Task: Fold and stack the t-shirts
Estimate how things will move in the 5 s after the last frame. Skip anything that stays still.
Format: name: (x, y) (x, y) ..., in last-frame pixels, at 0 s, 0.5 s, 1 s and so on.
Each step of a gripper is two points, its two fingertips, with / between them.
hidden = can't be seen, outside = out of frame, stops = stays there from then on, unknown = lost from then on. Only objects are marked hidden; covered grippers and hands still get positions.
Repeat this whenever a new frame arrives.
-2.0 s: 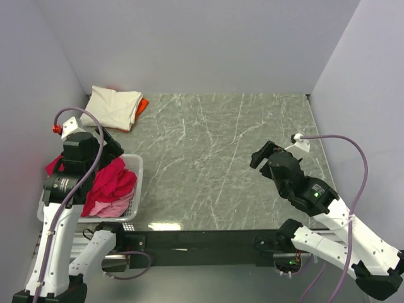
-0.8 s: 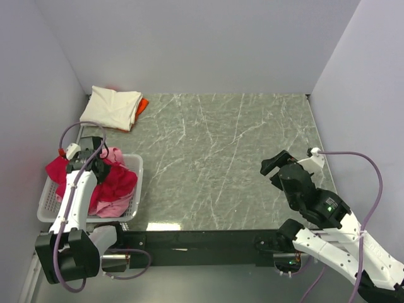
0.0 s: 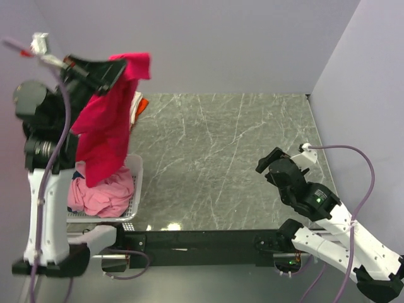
red t-shirt: (109, 120) (184, 130) (192, 154) (195, 162) (195, 162) (201, 151) (207, 140) (232, 127) (244, 157) stops
robot's left gripper: (125, 60)/(125, 60) (172, 79)/(181, 72) (148, 159)/(167, 151) (158, 166)/(174, 160) (169, 168)/(184, 161) (180, 169)/(188, 164) (189, 116)/(189, 116) (159, 106)/(168, 103) (163, 156)/(178, 153) (190, 175)/(203, 175) (196, 181)/(207, 182)
robot's right gripper: (262, 160)/(279, 171) (270, 162)/(285, 175) (245, 165)/(262, 176) (212, 183)/(228, 190) (206, 189)/(221, 194) (208, 187)/(216, 190) (238, 150)/(238, 150) (272, 135)/(278, 139) (261, 175)/(270, 182) (258, 172)/(266, 180) (257, 178)/(264, 186)

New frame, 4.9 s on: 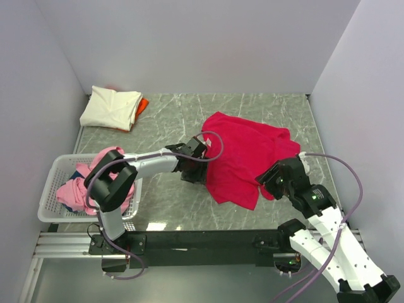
red t-shirt: (244, 157) (238, 154) (232, 151) (230, 150) (230, 150) (230, 150) (230, 150) (225, 152) (219, 156) stops
robot's left gripper: (194, 181)/(206, 183) (206, 179)/(209, 179) (185, 145)/(188, 145) (164, 159)/(177, 158) (170, 156)/(179, 155) (174, 154)/(180, 154) (177, 152)/(179, 152) (168, 158)/(168, 158) (157, 185)/(162, 184) (159, 177)/(164, 176) (159, 175)/(163, 175)
robot's right gripper: (257, 178)/(264, 186) (257, 179)/(265, 186) (253, 178)/(265, 189) (247, 181)/(261, 193) (246, 183)/(260, 195) (245, 184)/(259, 196) (244, 184)/(258, 195) (243, 184)/(257, 195) (239, 183)/(253, 193) stops

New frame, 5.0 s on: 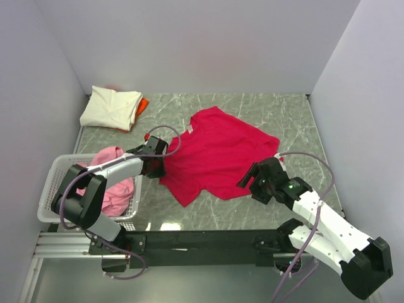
red t-shirt: (219, 156) (219, 156) (219, 156) (222, 150) (222, 153) (222, 153) (222, 153) (222, 153) (222, 153) (222, 145) (229, 119)
robot's left gripper: (159, 176)/(163, 175) (160, 175)/(162, 174) (161, 169)/(161, 169) (157, 140)/(157, 140) (157, 155)/(157, 155) (157, 160)/(157, 160) (157, 159)/(157, 159) (156, 156)/(156, 156) (156, 156)/(156, 156) (158, 134)/(158, 134) (143, 80)/(143, 80)
robot's right gripper: (238, 185)/(251, 195) (238, 185)/(251, 195) (243, 184)/(257, 195) (253, 177)/(266, 186) (248, 155)/(261, 161) (250, 140)/(261, 145) (254, 144)/(263, 148) (258, 145)/(265, 148) (263, 147)/(263, 147) (273, 131)/(273, 131) (292, 87)/(292, 87)

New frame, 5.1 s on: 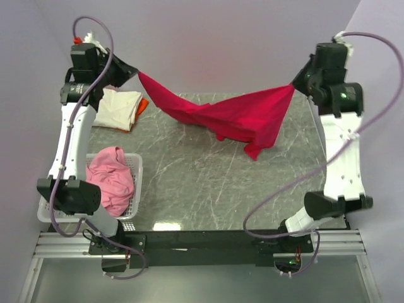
red t-shirt: (230, 116) (234, 107) (224, 148) (227, 112) (234, 103) (239, 125) (231, 149) (226, 165) (227, 165) (226, 163) (222, 157)
robot's left gripper: (138, 70)/(138, 70) (98, 32)/(98, 32) (153, 46)/(153, 46) (160, 41)/(160, 41) (123, 40)/(123, 40) (92, 32)/(92, 32) (168, 47)/(168, 47) (171, 90)/(181, 81) (173, 133)/(185, 124) (173, 147)/(185, 139) (172, 135)/(183, 128)
robot's right gripper: (299, 80)/(299, 80) (388, 69)/(388, 69) (318, 65)/(318, 65) (304, 59)/(304, 59) (353, 68)/(353, 68) (401, 85)/(401, 85) (317, 82)/(317, 82) (288, 98)/(303, 106) (268, 144)/(281, 152) (262, 152)/(273, 161) (257, 143)/(267, 152)

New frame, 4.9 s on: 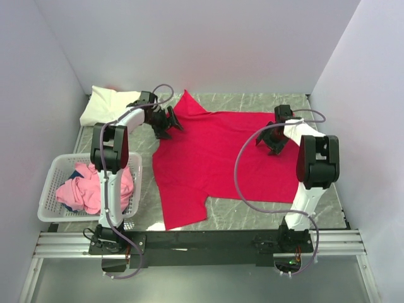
red t-shirt: (222, 158) (221, 148) (221, 147) (221, 147) (221, 147) (223, 142) (226, 136) stops
robot's left gripper: (171, 138)/(183, 130) (173, 122)/(184, 116) (166, 111)/(178, 105) (165, 147)/(180, 141) (161, 148)/(175, 144) (167, 134)/(181, 130) (175, 118)/(188, 114) (162, 114)/(178, 109) (145, 145)/(158, 142) (150, 156)/(160, 154) (149, 160)/(157, 158)
robot's right gripper: (257, 145)/(268, 154) (253, 128)/(263, 136) (252, 122)/(262, 130) (250, 153)/(261, 162) (252, 148)/(263, 156) (252, 139)/(262, 146) (255, 128)/(265, 135) (255, 125)/(264, 134) (254, 132)/(264, 141) (253, 137)/(263, 145) (252, 139)/(262, 148)

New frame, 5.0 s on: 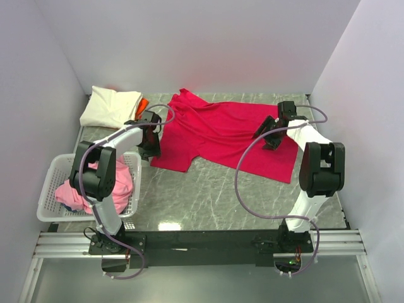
robot's left gripper: (149, 160)/(157, 159) (152, 161)/(156, 161) (156, 161)/(156, 161) (162, 160)/(162, 160) (164, 160)/(164, 160) (163, 160)/(163, 160) (160, 154)/(160, 154) (154, 167)/(154, 167) (153, 169)/(153, 169) (165, 140)/(165, 140) (169, 119)/(169, 119)
robot's right gripper: (252, 139)/(262, 147) (252, 145)/(262, 153) (264, 151)/(275, 160) (289, 177)/(296, 185) (287, 180)/(291, 186) (288, 182)/(288, 182) (290, 190)/(290, 190) (290, 192)/(290, 192) (288, 192)/(288, 192) (285, 179)/(285, 179) (287, 157)/(287, 157)

